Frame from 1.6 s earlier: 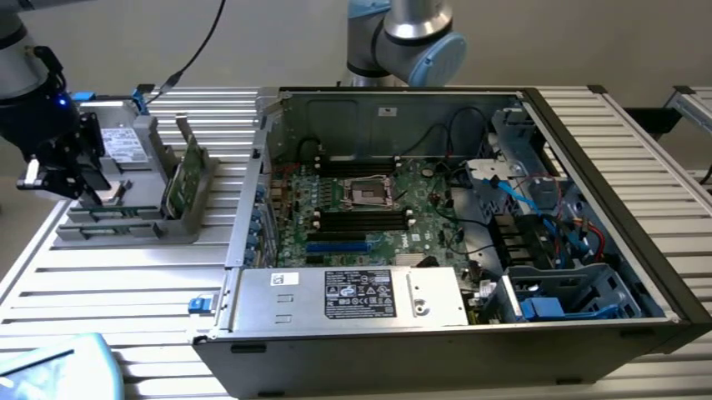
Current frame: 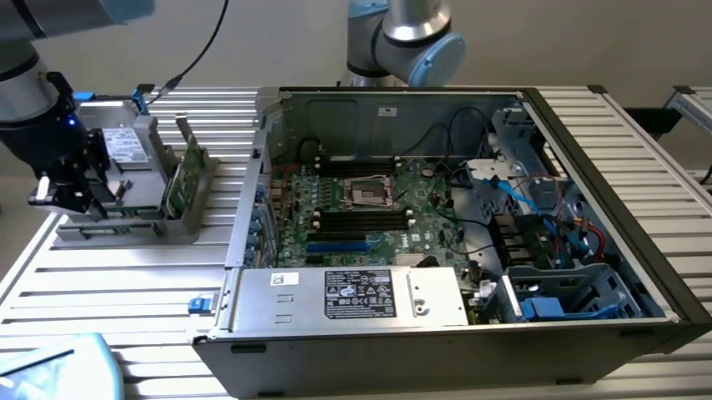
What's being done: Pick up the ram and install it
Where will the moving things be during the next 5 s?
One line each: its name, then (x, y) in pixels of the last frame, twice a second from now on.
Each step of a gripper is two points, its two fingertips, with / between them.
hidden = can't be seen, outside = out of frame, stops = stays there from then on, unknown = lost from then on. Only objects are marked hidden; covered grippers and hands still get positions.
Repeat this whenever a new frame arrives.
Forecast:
gripper: (107, 202)/(100, 217) (109, 206)/(102, 221) (111, 210)/(104, 225) (112, 214)/(105, 228) (114, 217)/(108, 232) (115, 218)/(109, 233) (116, 217)/(111, 232) stops

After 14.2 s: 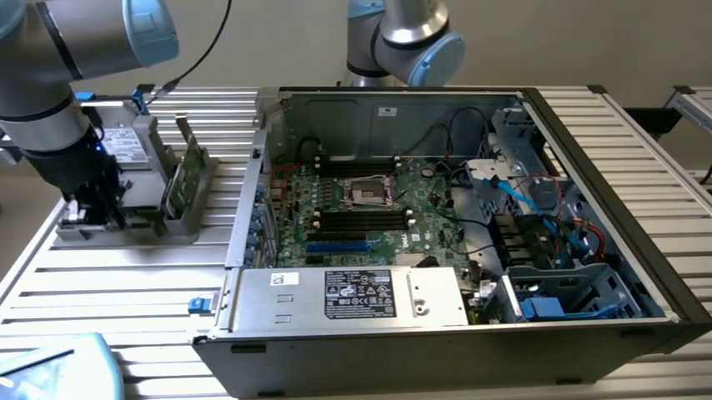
green RAM stick: (106, 227) (104, 225) (103, 223) (100, 219) (97, 215) (94, 210) (90, 206) (82, 195) (73, 184) (63, 171) (54, 158)
gripper: (116, 224)/(115, 226) (115, 223)/(114, 225) (114, 221)/(113, 223) (112, 218)/(112, 220) (110, 214)/(109, 216) (106, 210)/(106, 212) (102, 204)/(102, 206) (96, 194)/(95, 196) (87, 183)/(87, 185) (79, 170)/(78, 172) (70, 157)/(69, 159)

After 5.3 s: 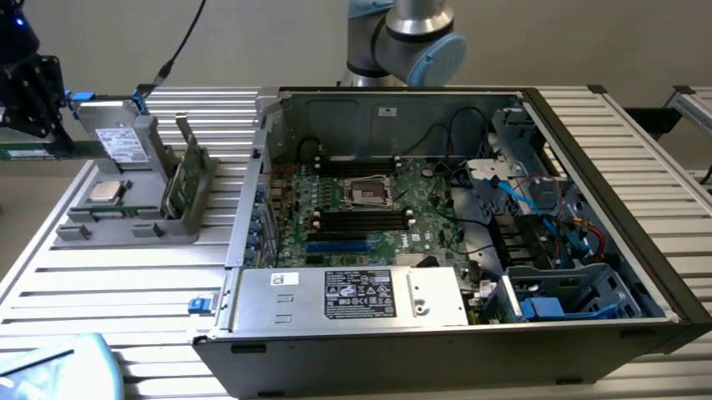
green RAM stick: (48, 150) (53, 136) (57, 122) (63, 108) (73, 94) (85, 86) (98, 79) (116, 76) (134, 72) (152, 68) (171, 66)
gripper: (64, 149)/(63, 151) (62, 134)/(61, 136) (70, 118)/(69, 120) (81, 107)/(80, 109) (93, 94)/(92, 96) (104, 82)/(102, 84) (119, 78)/(118, 80) (136, 72)/(135, 74) (154, 69)/(154, 71) (172, 67)/(172, 69) (192, 65)/(191, 67)

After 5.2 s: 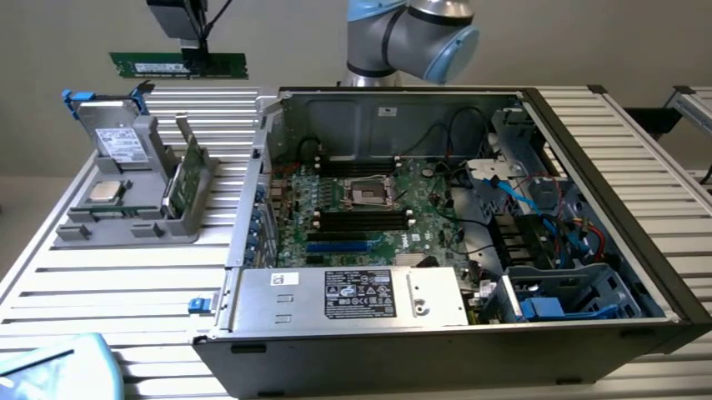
green RAM stick: (179, 66) (201, 63) (222, 61) (244, 59) (265, 57) (287, 54) (308, 52) (330, 51) (347, 51) (359, 53) (371, 55)
gripper: (200, 64)/(200, 66) (221, 62)/(221, 64) (242, 60)/(242, 61) (263, 58)/(263, 59) (284, 56)/(285, 57) (306, 54)/(306, 56) (327, 51)/(328, 53) (349, 50)/(350, 52) (371, 49)/(372, 51) (385, 49)/(386, 51) (390, 53)/(391, 55)

